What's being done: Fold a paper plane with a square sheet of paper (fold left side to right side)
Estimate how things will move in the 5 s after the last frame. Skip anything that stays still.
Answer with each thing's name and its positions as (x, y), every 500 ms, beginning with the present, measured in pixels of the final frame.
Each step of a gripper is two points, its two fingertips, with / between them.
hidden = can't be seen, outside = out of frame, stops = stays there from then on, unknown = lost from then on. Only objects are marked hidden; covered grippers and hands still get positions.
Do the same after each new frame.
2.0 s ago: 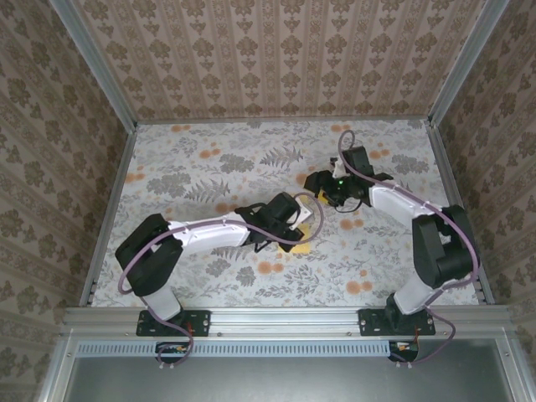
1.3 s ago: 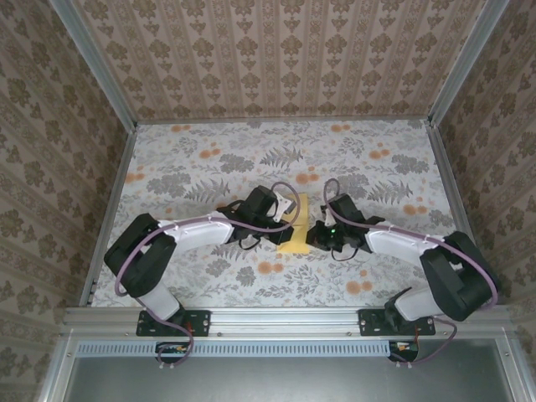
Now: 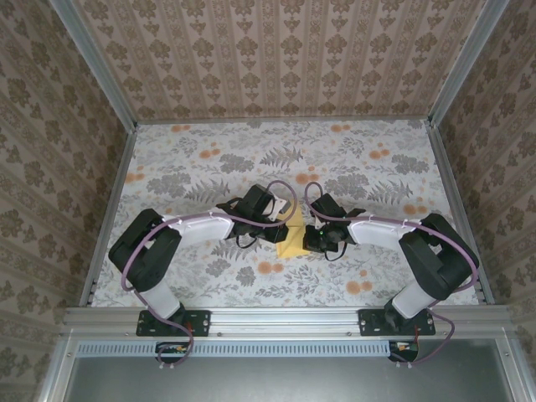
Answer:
robot's right gripper: (306, 247)/(307, 247) (306, 247)/(307, 247) (306, 247)/(307, 247) (306, 247)/(306, 247) (304, 247)/(305, 247) (304, 247)/(305, 247) (304, 247)/(305, 247) (304, 247)/(304, 247) (298, 232)/(299, 233) (286, 227)/(286, 227) (287, 230)/(287, 230)

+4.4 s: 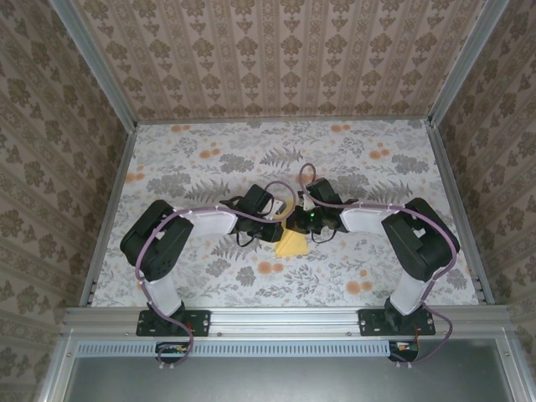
robot's left gripper: (278, 235)/(280, 236) (278, 235)/(280, 236) (278, 235)/(280, 236) (276, 227)/(281, 229) (282, 240)/(287, 242) (282, 246)/(287, 247) stops
robot's right gripper: (286, 226)/(286, 227) (287, 229)/(287, 229) (289, 232)/(289, 232) (289, 232)/(289, 233) (289, 232)/(289, 233) (289, 232)/(289, 233) (289, 233)/(290, 233) (292, 232)/(292, 232) (291, 242)/(291, 242) stops

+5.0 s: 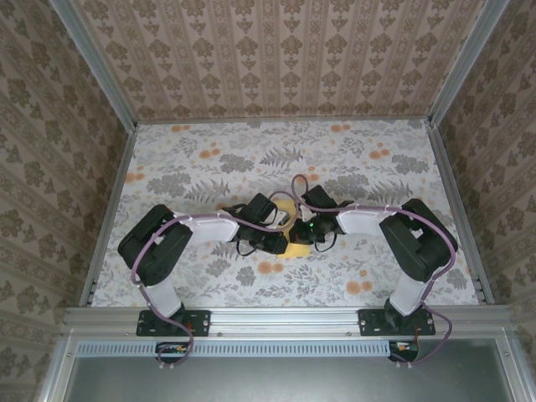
robot's left gripper: (280, 249)/(284, 250) (281, 249)/(284, 250) (281, 249)/(284, 250) (281, 248)/(285, 250) (281, 248)/(285, 249) (288, 245)/(290, 246) (288, 247)/(290, 248) (283, 247)/(285, 248) (278, 250)/(280, 250) (273, 254)/(276, 254) (266, 242)/(273, 243)
robot's right gripper: (291, 240)/(291, 240) (296, 234)/(297, 234) (304, 228)/(304, 228) (305, 221)/(306, 221) (295, 232)/(295, 232) (295, 232)/(295, 232) (295, 232)/(295, 232) (296, 232)/(296, 232) (296, 232)/(296, 232) stops

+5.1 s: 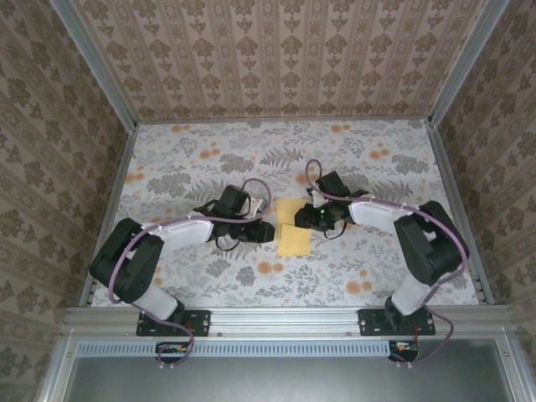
yellow paper sheet: (293, 227) (293, 227) (293, 226) (293, 224) (295, 200) (292, 161) (284, 153) (285, 156) (277, 176) (268, 199) (270, 223)
robot's left gripper: (267, 237)/(274, 237) (279, 229)/(285, 229) (279, 227)/(280, 227) (277, 226)/(279, 226) (252, 199)/(268, 196) (256, 167)/(264, 165) (273, 166)/(278, 168) (276, 168)/(277, 169) (280, 181)/(280, 181) (262, 213)/(262, 213) (273, 227)/(273, 227)
robot's right gripper: (296, 224)/(304, 226) (305, 223)/(320, 226) (297, 229)/(309, 232) (291, 228)/(295, 230) (296, 203)/(297, 203) (298, 163)/(298, 163) (288, 163)/(288, 162) (287, 164)/(288, 164) (313, 171)/(326, 171) (371, 186)/(405, 194) (379, 191)/(413, 199)

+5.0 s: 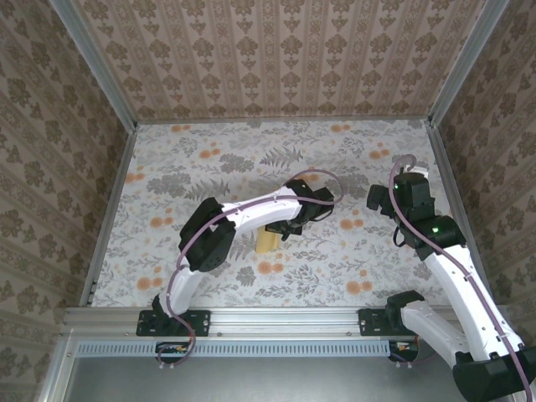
yellow paper sheet: (270, 223) (282, 222) (289, 221) stops
robot's left gripper: (273, 227)/(273, 227) (290, 228)/(295, 229) (284, 215)/(299, 214) (265, 217)/(277, 213) (268, 221)/(280, 217) (269, 226)/(281, 222) (273, 228)/(283, 224) (274, 228)/(281, 225) (272, 231)/(281, 228) (276, 233)/(283, 231) (278, 232)/(278, 232)
robot's right gripper: (379, 191)/(413, 199) (372, 195)/(406, 202) (344, 208)/(363, 211) (297, 209)/(309, 211) (290, 200)/(301, 201) stops

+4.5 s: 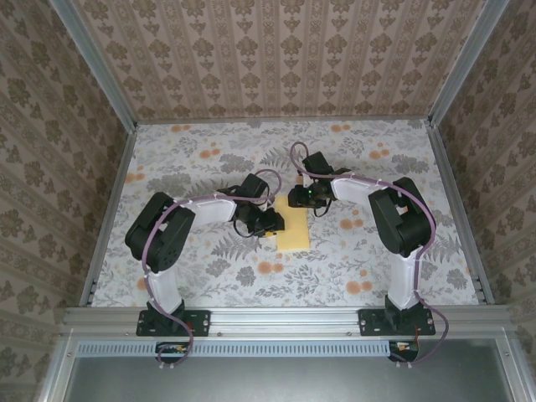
robot's left gripper: (276, 233)/(282, 231) (278, 232)/(278, 232) (278, 230)/(278, 230) (279, 230)/(279, 230) (279, 231)/(279, 231) (266, 232)/(273, 229) (278, 210)/(278, 210) (288, 216)/(288, 216) stops
robot's right gripper: (291, 204)/(301, 204) (289, 203)/(301, 203) (296, 208)/(315, 203) (286, 260)/(303, 244) (280, 250)/(286, 243) (285, 248)/(285, 248) (283, 249)/(283, 249) (283, 249)/(284, 249) (295, 242)/(295, 242) (300, 234)/(300, 234) (301, 234)/(301, 234)

